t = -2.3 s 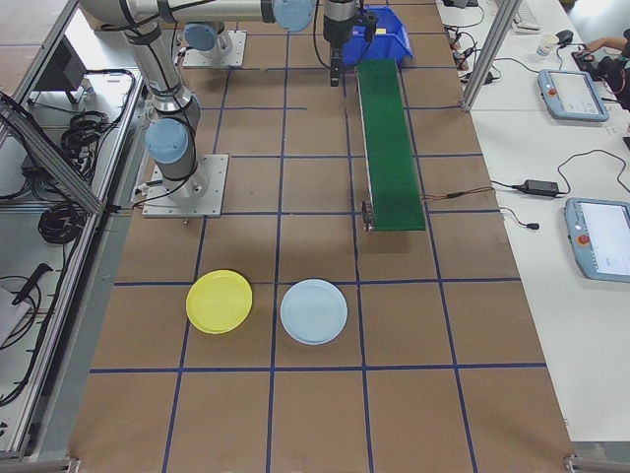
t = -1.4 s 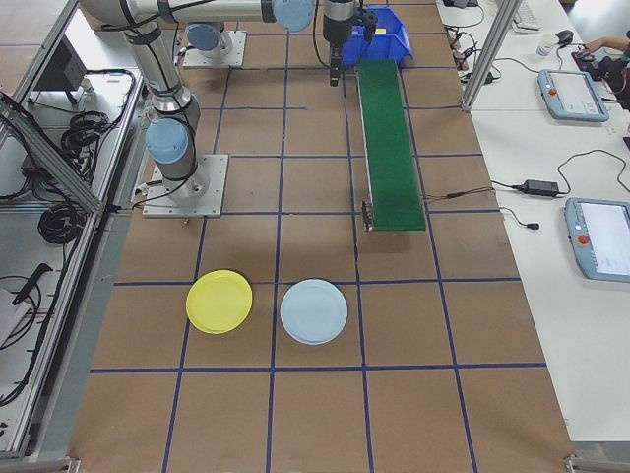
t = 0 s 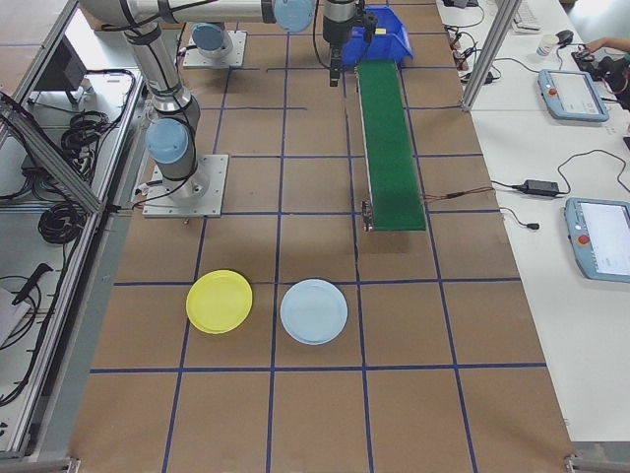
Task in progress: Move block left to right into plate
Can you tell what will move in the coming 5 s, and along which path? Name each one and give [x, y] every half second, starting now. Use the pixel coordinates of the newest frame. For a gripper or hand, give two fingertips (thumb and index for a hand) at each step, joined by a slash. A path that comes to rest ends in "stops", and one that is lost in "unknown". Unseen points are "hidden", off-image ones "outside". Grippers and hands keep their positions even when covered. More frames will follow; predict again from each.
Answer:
right gripper: outside outside outside [377, 6]/[376, 1] [378, 7]/[377, 2] [375, 10]/[374, 3] [368, 13]/[367, 6] [372, 17]/[372, 10] [380, 21]/[379, 13] [388, 25]/[387, 17] [392, 30]/[391, 21]

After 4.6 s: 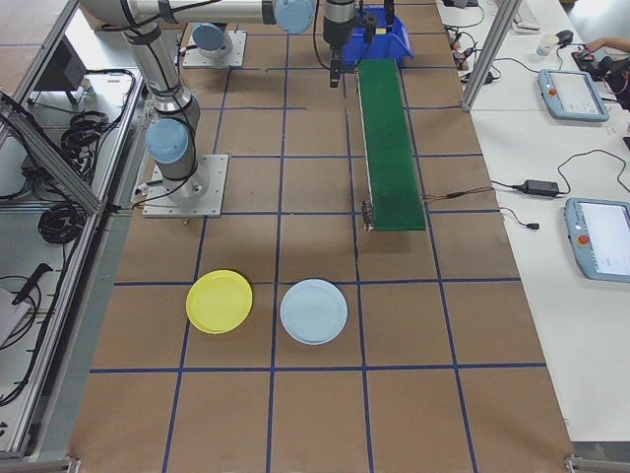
yellow block: [381, 36] [381, 36] [381, 36] [381, 36] [381, 36] [381, 36] [381, 29] [381, 18] [384, 38] [388, 71] [390, 78]
right gripper: [390, 26]/[389, 18] [392, 32]/[391, 23] [392, 33]/[391, 24] [390, 34]/[389, 25] [387, 34]/[386, 26] [384, 34]/[383, 27] [383, 29]/[382, 21] [383, 21]/[381, 12] [386, 39]/[384, 30] [391, 70]/[388, 61] [386, 50]/[383, 41]

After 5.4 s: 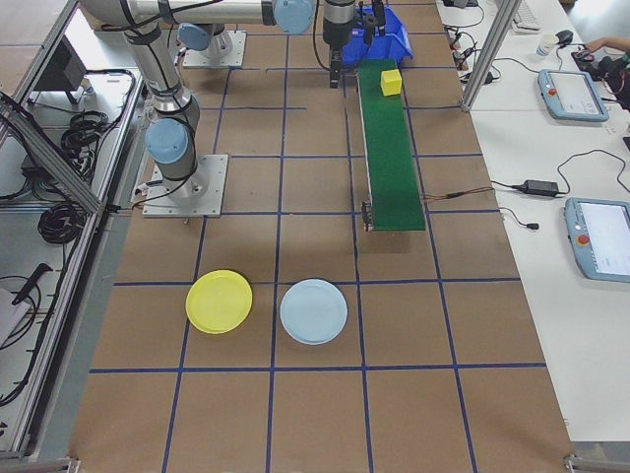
yellow block: [391, 83] [392, 88] [393, 94] [394, 100] [395, 106] [396, 113] [397, 120] [398, 127] [398, 134] [399, 142] [399, 149]
purple block: hidden hidden hidden hidden hidden hidden hidden hidden hidden [374, 5] [375, 20]
left gripper: [334, 88]/[335, 80] [335, 89]/[336, 81] [336, 91]/[337, 83] [337, 92]/[338, 85] [337, 94]/[338, 86] [353, 110]/[354, 101] [373, 131]/[373, 120] [386, 147]/[386, 135] [398, 161]/[397, 149] [410, 175]/[407, 163] [415, 183]/[412, 170]
right gripper: [382, 35]/[380, 27] outside outside outside outside outside outside outside outside [374, 4]/[374, 0] [375, 19]/[375, 13]

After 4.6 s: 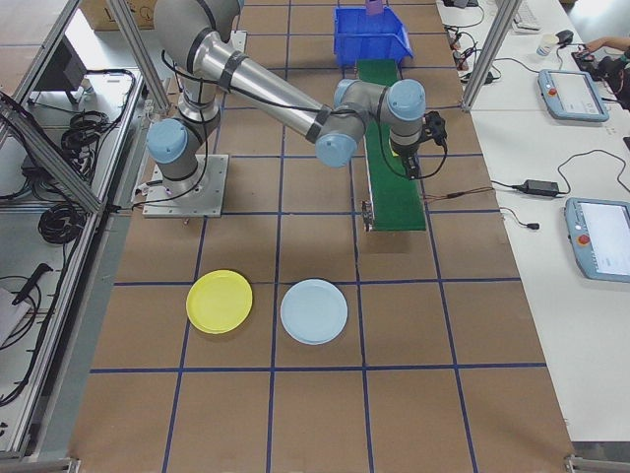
yellow block: [399, 144] [400, 151] [401, 158] [402, 165] [403, 172] [405, 180] [406, 189] [406, 198] [400, 210] [337, 244] [271, 275]
purple block: [374, 5] [375, 26] [376, 47] [377, 63] [377, 71] [378, 77] [379, 83] [380, 88] [381, 94] [382, 100] [383, 106]
left gripper: [413, 179]/[411, 167] [415, 185]/[412, 172] [417, 190]/[414, 177] [418, 194]/[415, 181] [418, 197]/[415, 183] [417, 201]/[415, 186] [414, 205]/[412, 190] [411, 210]/[409, 195] [400, 219]/[399, 203] [333, 253]/[338, 237] [264, 284]/[273, 268]
right gripper: [374, 4]/[374, 0] [375, 25]/[375, 19] [376, 47]/[376, 38] [377, 56]/[376, 46] [376, 46]/[375, 37] [370, 25]/[370, 17] outside outside outside outside outside
human hand: [588, 51]/[580, 53] [588, 51]/[580, 53] [588, 51]/[580, 53] [588, 51]/[580, 53] [588, 51]/[580, 52] [589, 50]/[582, 48] [590, 49]/[583, 46] [590, 49]/[584, 46] [591, 49]/[586, 46] [599, 42]/[593, 42] [603, 37]/[597, 40]

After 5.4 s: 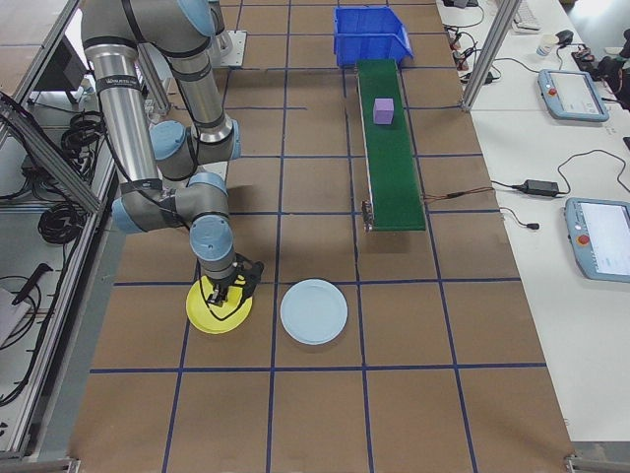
purple block: [384, 111] [385, 118] [386, 125] [387, 132] [388, 140] [388, 148] [389, 156] [391, 164] [392, 172] [388, 187] [371, 223]
left gripper: [215, 304]/[225, 288] [203, 310]/[226, 289] [253, 288]/[270, 269] [307, 260]/[316, 245] [341, 229]/[346, 213] [376, 197]/[376, 182] [397, 179]/[395, 163] [396, 183]/[395, 166] [395, 188]/[394, 170] [390, 200]/[389, 182] [372, 235]/[371, 217]
human hand: outside outside outside [609, 27]/[603, 23] [602, 34]/[596, 30] [595, 42]/[589, 38] [591, 47]/[585, 43] stops

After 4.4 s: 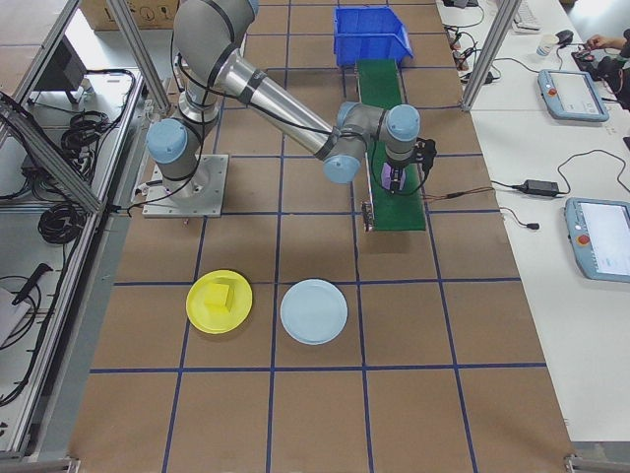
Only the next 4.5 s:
purple block: [393, 177] [375, 213] [358, 249] [341, 280] [328, 289] [315, 299] [307, 305] stops
left gripper: [395, 191]/[394, 172] [377, 226]/[376, 207] [358, 260]/[357, 242] [344, 285]/[343, 268] [344, 266]/[343, 250] [344, 247]/[343, 232] [343, 218]/[344, 204] [343, 169]/[344, 157] [343, 120]/[344, 111] [343, 85]/[344, 77]

